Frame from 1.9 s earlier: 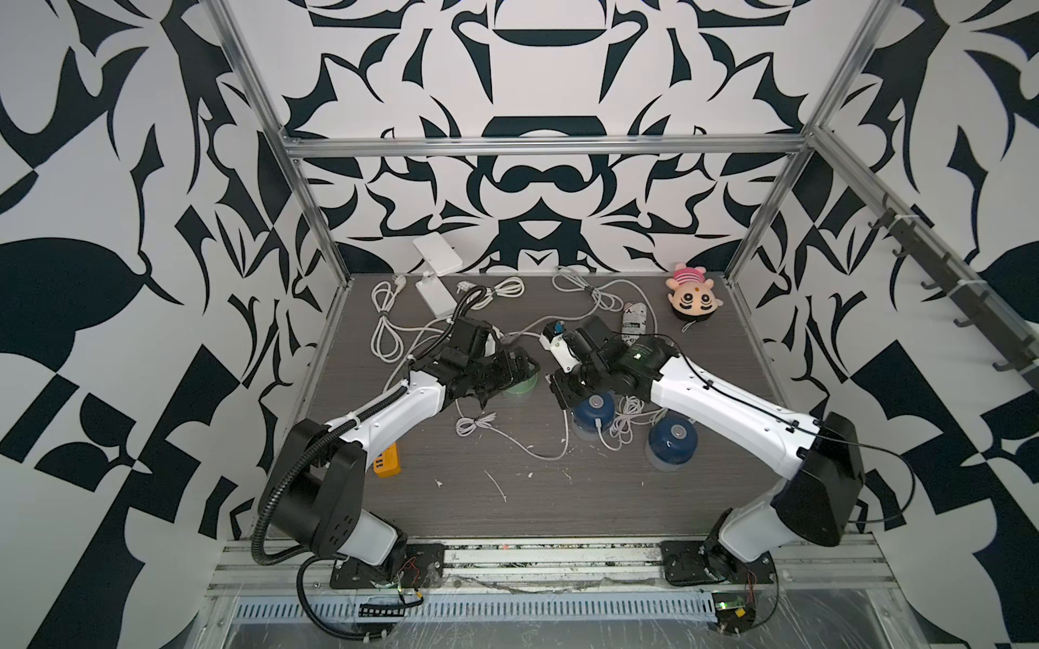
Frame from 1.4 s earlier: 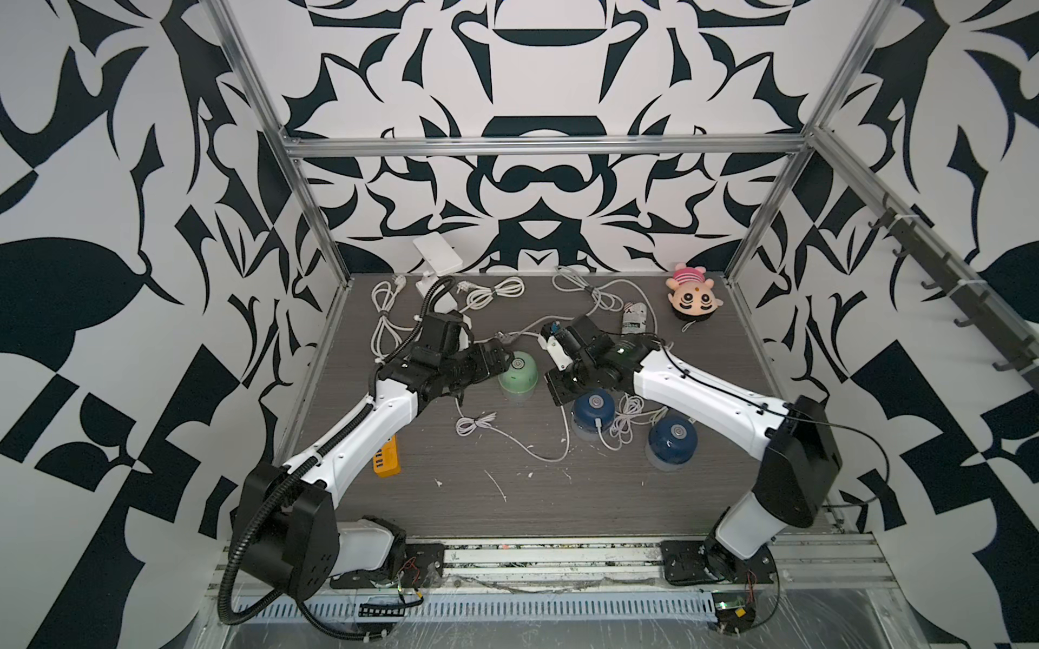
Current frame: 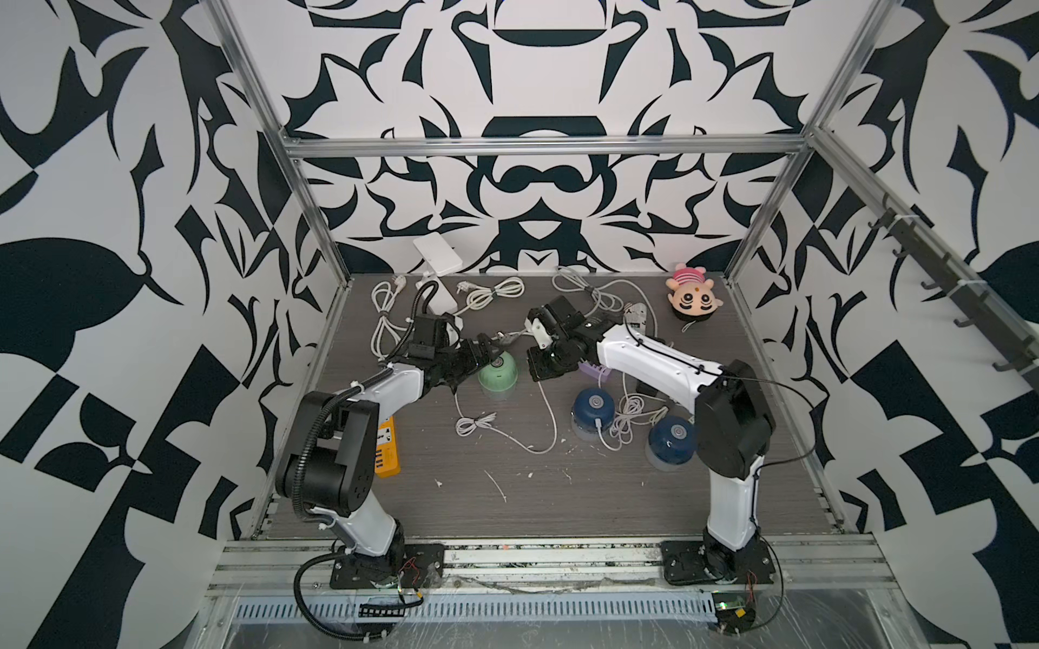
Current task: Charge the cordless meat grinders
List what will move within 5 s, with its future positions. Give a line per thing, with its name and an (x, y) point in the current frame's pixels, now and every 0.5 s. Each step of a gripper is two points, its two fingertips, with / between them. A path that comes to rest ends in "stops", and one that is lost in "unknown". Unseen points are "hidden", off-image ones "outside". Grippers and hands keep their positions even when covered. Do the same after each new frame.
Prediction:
green meat grinder: (498, 373) (520, 379) (521, 380) (521, 380) (521, 380) (521, 378) (519, 378) (515, 378) (513, 376) (514, 361) (516, 353)
robot's left gripper: (477, 367)/(504, 350) (499, 387)/(527, 372) (489, 390)/(516, 385) (498, 405)/(533, 417) (501, 391)/(535, 409) (505, 382)/(538, 402) (499, 375)/(532, 393) (502, 373)/(535, 391) (503, 375)/(532, 390) (502, 356)/(534, 372) (496, 347)/(528, 367)

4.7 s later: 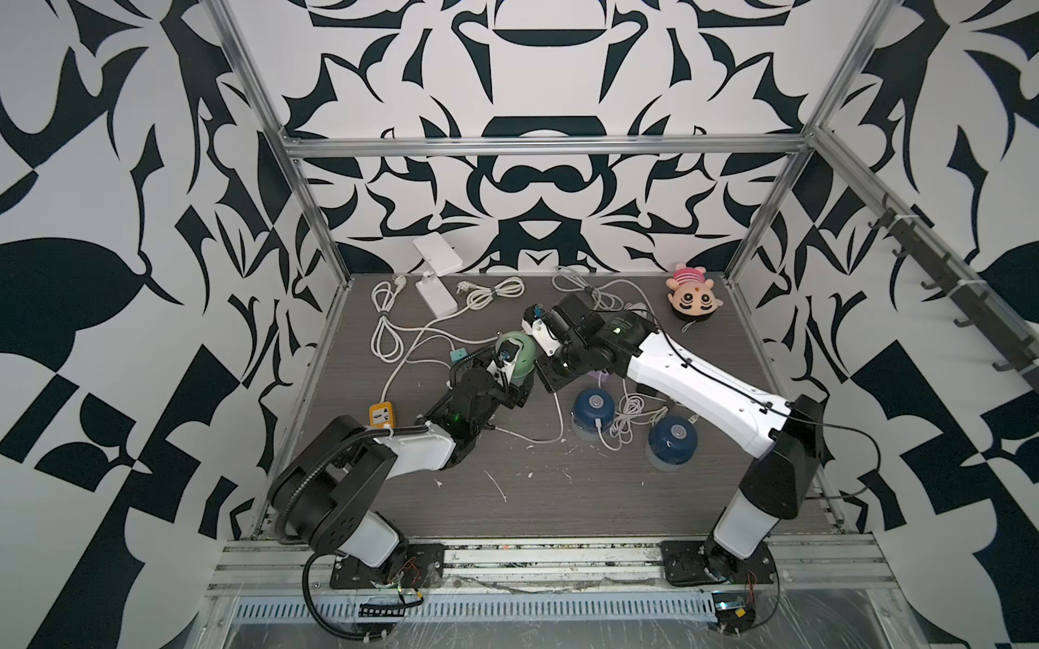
green meat grinder: (515, 354) (516, 352) (517, 351) (518, 349) (518, 350) (517, 352) (514, 356) (521, 369) (532, 385) stops
robot's left gripper: (499, 349)/(532, 367) (497, 346)/(530, 367) (499, 345)/(532, 367) (499, 343)/(532, 366) (499, 345)/(532, 367) (499, 346)/(531, 368) (498, 352)/(531, 375) (499, 358)/(531, 380) (514, 382)/(544, 401) (516, 387)/(551, 405) (499, 401)/(535, 417)
robot's right gripper: (538, 369)/(539, 369) (535, 379)/(535, 379) (534, 380)/(535, 380) (533, 378)/(534, 378) (532, 377)/(532, 376) (533, 376)/(534, 375) (533, 383)/(533, 383) (531, 383)/(543, 379) (570, 375)/(588, 370) stops

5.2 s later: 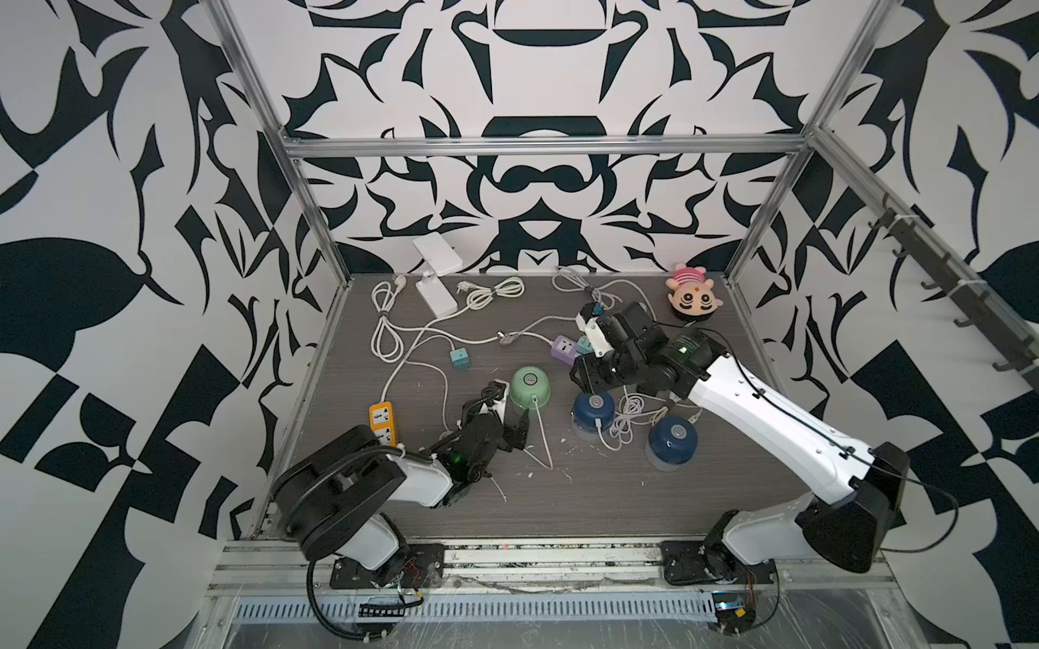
teal charger plug: (459, 357) (459, 357) (459, 357) (459, 357) (459, 359) (459, 362) hidden (492, 378) hidden hidden hidden
robot's left gripper: (487, 398)/(526, 410) (455, 373)/(501, 371) (450, 340)/(496, 340) (438, 335)/(463, 329) (446, 358)/(468, 353) (452, 364)/(468, 361) (474, 358)/(493, 359) (484, 372)/(501, 382) (503, 379)/(517, 393) (508, 381)/(522, 396) (498, 368)/(530, 402)
robot's right gripper: (569, 372)/(588, 367) (570, 365)/(607, 358) (582, 359)/(616, 356) (550, 371)/(574, 366) (542, 378)/(567, 371) (541, 375)/(565, 368) (543, 356)/(572, 351) (523, 355)/(541, 354) (498, 379)/(511, 377) (498, 385)/(505, 384) (497, 386)/(503, 385)

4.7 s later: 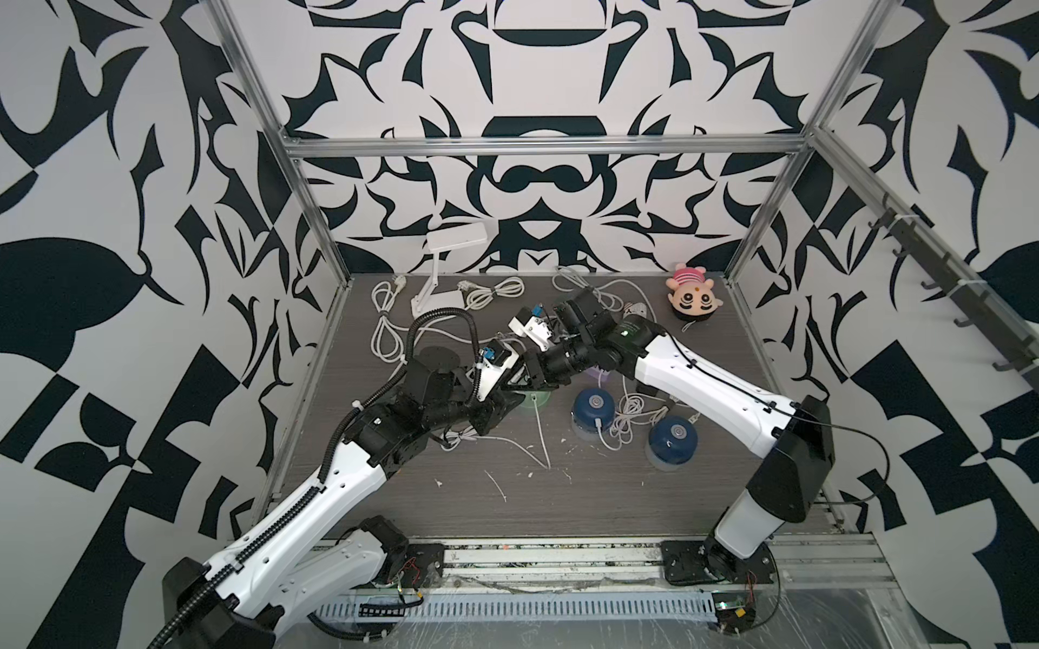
teal charger plug: hidden hidden (533, 362) (521, 381) (523, 378) (523, 378) (512, 392) (502, 406) (476, 427) hidden hidden
orange power strip: hidden hidden (383, 438) (383, 438) (395, 438) (435, 423) (450, 437) (464, 451) stops
robot's left gripper: (509, 381)/(522, 396) (495, 366)/(529, 399) (423, 357)/(470, 356) (355, 434)/(389, 402) (383, 437)/(413, 407) (428, 423)/(444, 410) (447, 452)/(473, 434) (401, 397)/(432, 366) (383, 387)/(410, 355) (386, 398)/(411, 365) (387, 397)/(412, 364)
robot's right gripper: (500, 386)/(506, 386) (504, 373)/(510, 373) (528, 347)/(535, 347) (514, 366)/(522, 365) (515, 364)/(522, 363) (515, 364)/(522, 363) (518, 366)/(525, 365) (489, 395)/(497, 391) (453, 428)/(462, 423) (455, 426)/(464, 421) (450, 436)/(460, 431)

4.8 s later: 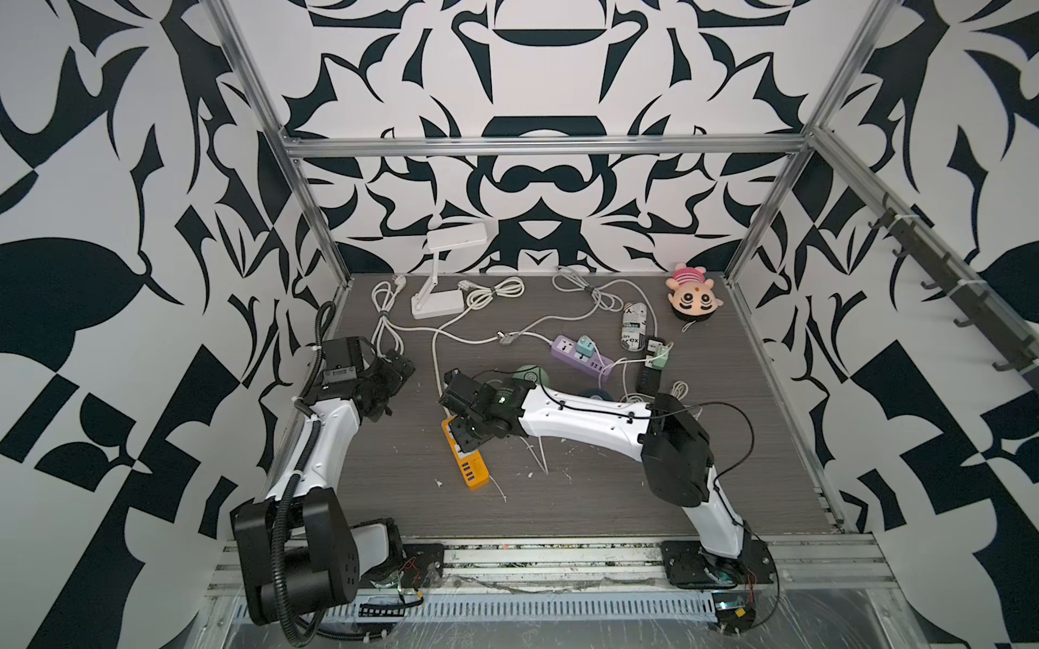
robot's left gripper: (387, 397)/(412, 364) (388, 401)/(413, 368) (389, 401)/(414, 368) (389, 401)/(414, 368) (390, 403)/(415, 371) (390, 403)/(415, 370) (390, 403)/(415, 370) (391, 403)/(416, 370) (392, 402)/(417, 369) (414, 349)/(448, 330) (386, 299)/(430, 291)
robot's right gripper: (453, 432)/(462, 427) (452, 433)/(461, 428) (449, 431)/(458, 426) (451, 432)/(460, 427) (455, 434)/(464, 429) (456, 438)/(465, 433) (455, 439)/(464, 434) (455, 439)/(464, 434) (450, 447)/(477, 430) (562, 335)/(592, 332) (716, 305)/(760, 323)

